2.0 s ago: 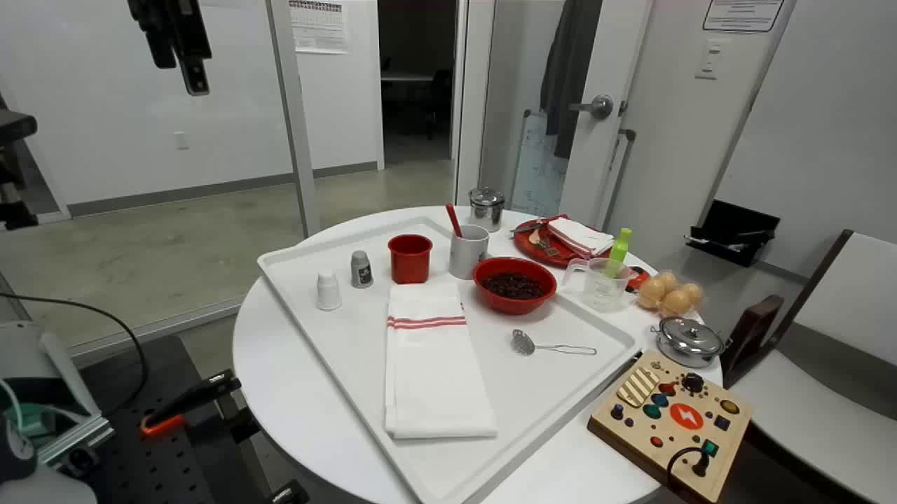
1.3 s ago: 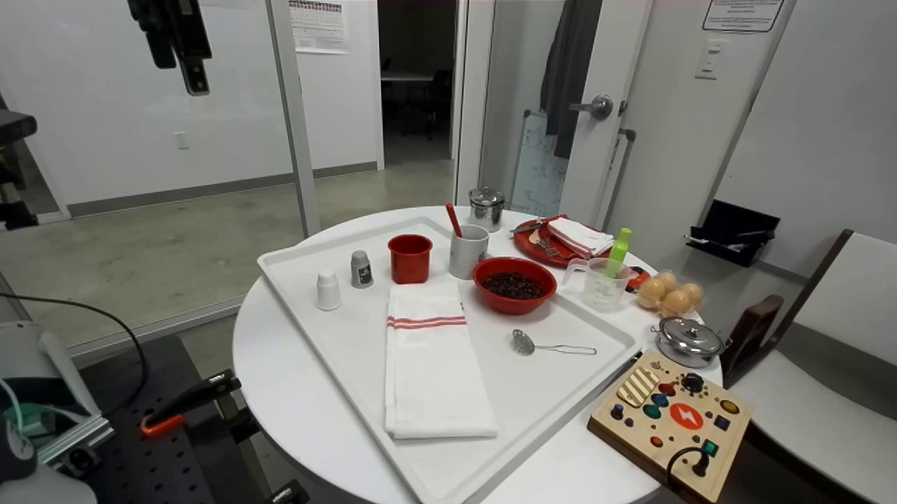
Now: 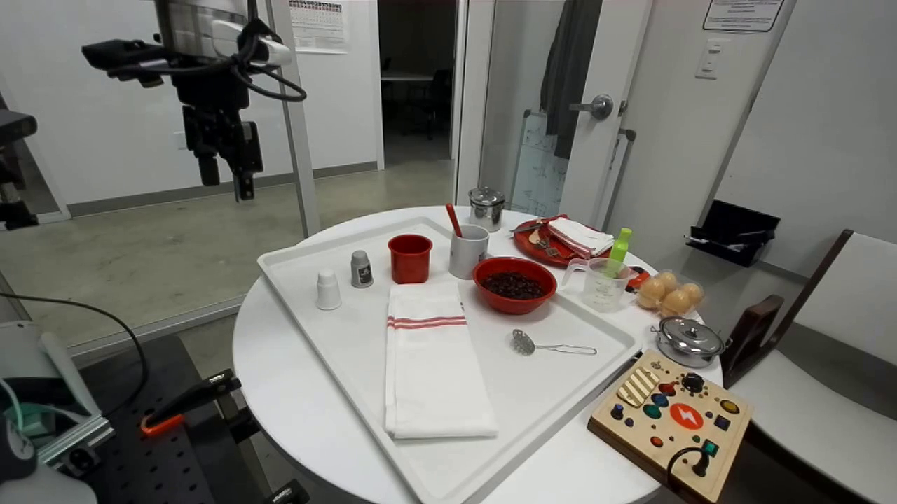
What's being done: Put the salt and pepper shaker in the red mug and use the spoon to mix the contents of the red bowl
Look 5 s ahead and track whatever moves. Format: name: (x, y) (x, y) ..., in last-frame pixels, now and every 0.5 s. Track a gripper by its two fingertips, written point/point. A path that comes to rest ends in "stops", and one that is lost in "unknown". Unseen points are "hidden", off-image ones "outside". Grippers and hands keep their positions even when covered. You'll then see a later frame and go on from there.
white salt shaker: (328, 290) (328, 290) (328, 290) (328, 290) (328, 290) (328, 290) (328, 290) (328, 290) (329, 281) (331, 258) (334, 235)
gripper: (247, 200)/(215, 184) (263, 231)/(229, 217) (268, 234)/(235, 220) (293, 251)/(261, 237) (305, 247)/(271, 237) (347, 243)/(312, 236) (361, 266)/(329, 256) (336, 285)/(309, 273) (327, 289)/(313, 283) (322, 281)/(309, 275) (336, 233)/(322, 229)

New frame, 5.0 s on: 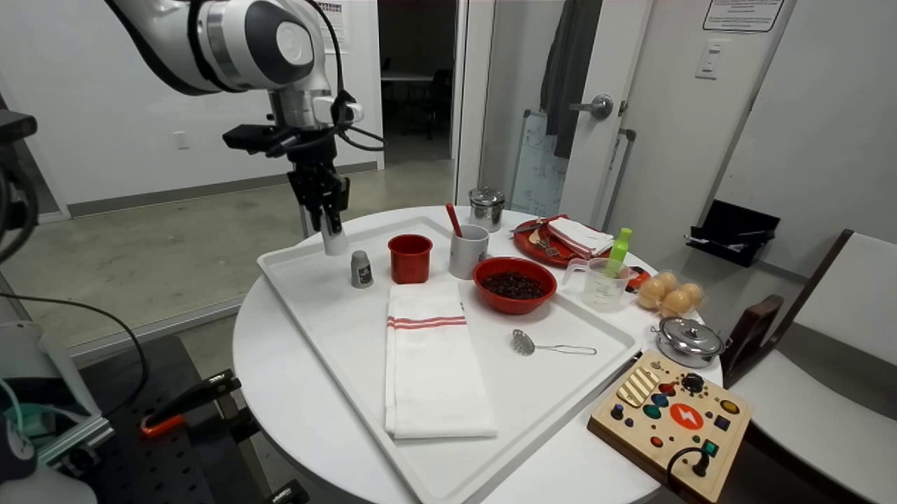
white salt shaker: (334, 235) (369, 205) (396, 194) (412, 211) (405, 229) (399, 245) (400, 256) stops
gripper: (336, 233)/(322, 229) (372, 192)/(357, 189) (402, 189)/(387, 187) (415, 208)/(401, 206) (406, 234)/(392, 230) (401, 246)/(388, 243) (409, 247)/(383, 240) (406, 211)/(375, 206) (416, 174)/(385, 172) (458, 167)/(425, 166) (453, 186)/(423, 180)

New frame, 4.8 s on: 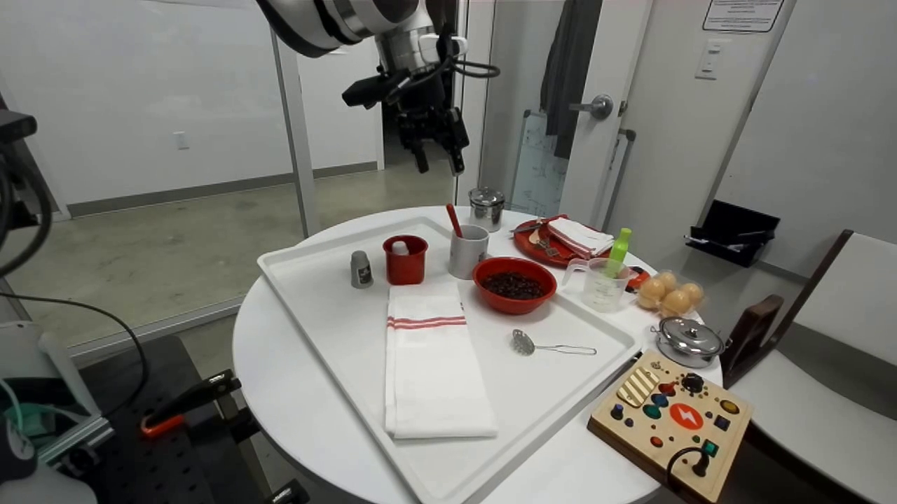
gripper: (459, 174)/(427, 172) (450, 201)/(422, 192) (462, 208)/(434, 197) (457, 217)/(429, 206) (438, 231)/(411, 220) (454, 220)/(425, 211) (474, 214)/(446, 206) (470, 215)/(456, 211) (465, 215)/(457, 212) (469, 214)/(446, 206) (465, 219)/(438, 208)

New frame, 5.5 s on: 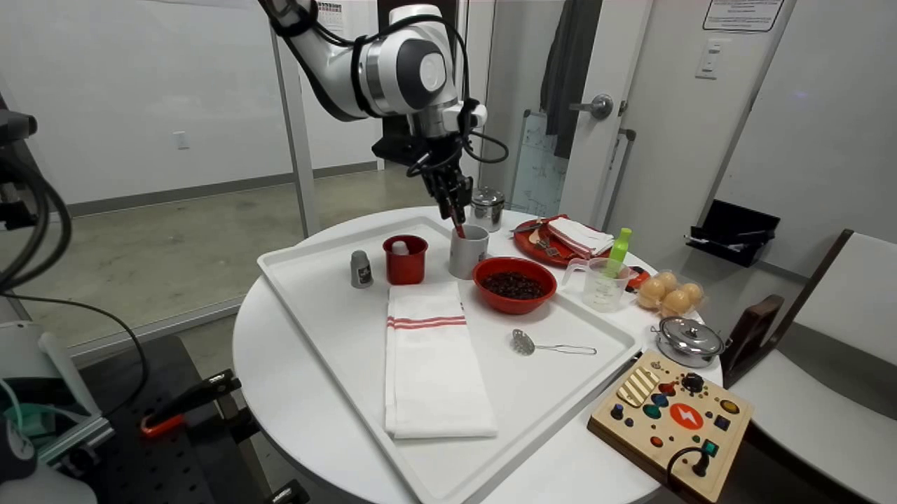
red-handled spoon: (461, 235) (462, 234) (468, 211) (481, 184) (495, 180) (498, 230) (483, 258) (475, 260) (482, 262) (501, 274) (485, 268)
red bowl of dark beans: (514, 284) (514, 284) (514, 284) (514, 284) (514, 284) (514, 284) (514, 284) (502, 284) (496, 285) (505, 289) (498, 284)
gripper: (461, 224)/(447, 218) (456, 220)/(451, 217) (460, 201)/(454, 199) (475, 143)/(468, 142) (488, 154)/(481, 154) (492, 204)/(485, 202) (474, 246)/(468, 244) (464, 236)/(457, 234) (474, 239)/(468, 237) (494, 256)/(487, 253) (466, 255)/(460, 252)

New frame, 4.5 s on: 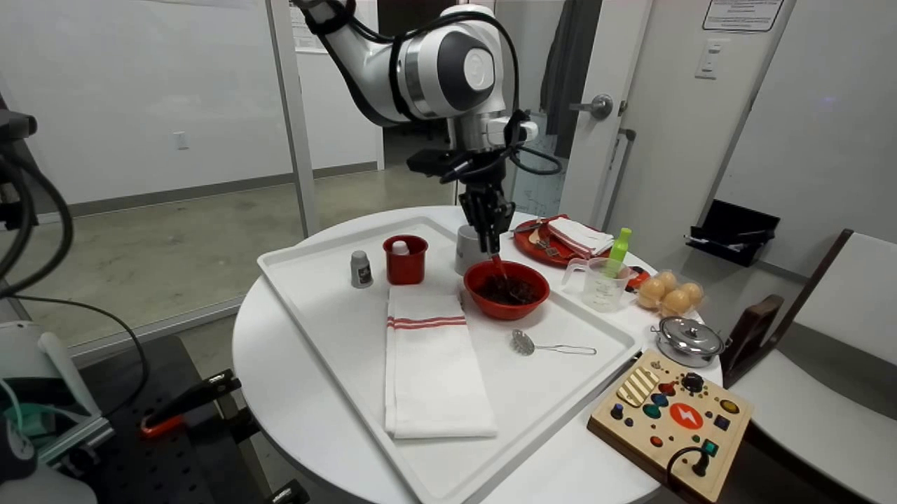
red-handled spoon: (502, 274) (486, 270) (478, 246) (496, 237) (505, 240) (500, 261) (495, 266) (490, 262) (486, 257) (480, 253) (475, 249)
gripper: (494, 255)/(487, 252) (469, 256)/(462, 253) (461, 228)/(455, 225) (483, 215)/(477, 214) (497, 219)/(490, 218) (491, 243)/(484, 241) (485, 248)/(479, 246) (474, 237)/(468, 235) (480, 240)/(474, 238) (489, 244)/(483, 242) (467, 229)/(460, 227)

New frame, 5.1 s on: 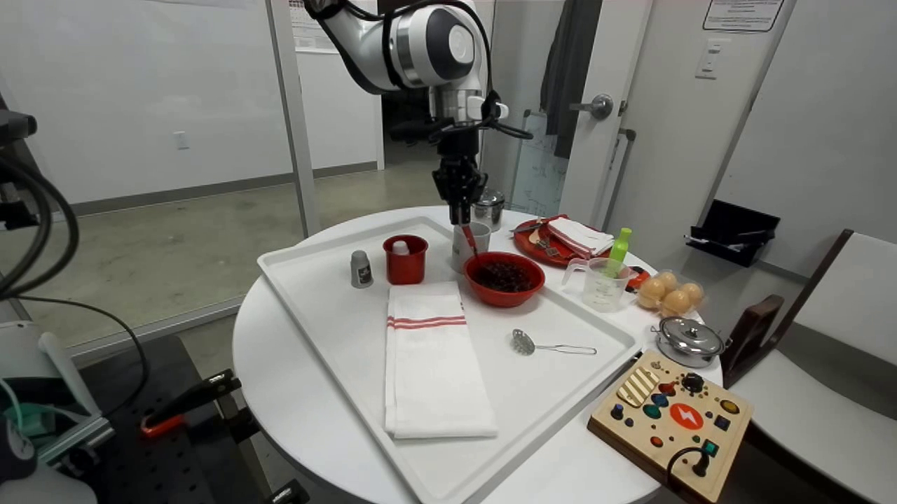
red-handled spoon: (474, 248) (487, 252) (501, 251) (503, 262) (498, 263) (483, 254) (483, 253) (506, 264) (505, 257) (505, 240) (503, 221)
gripper: (465, 227)/(458, 225) (479, 231)/(472, 229) (492, 227)/(486, 225) (494, 242)/(487, 241) (486, 247)/(480, 245) (460, 230)/(454, 229) (475, 233)/(468, 231) (497, 249)/(490, 247) (494, 238)/(487, 236) (493, 220)/(486, 218) (491, 196)/(483, 195)

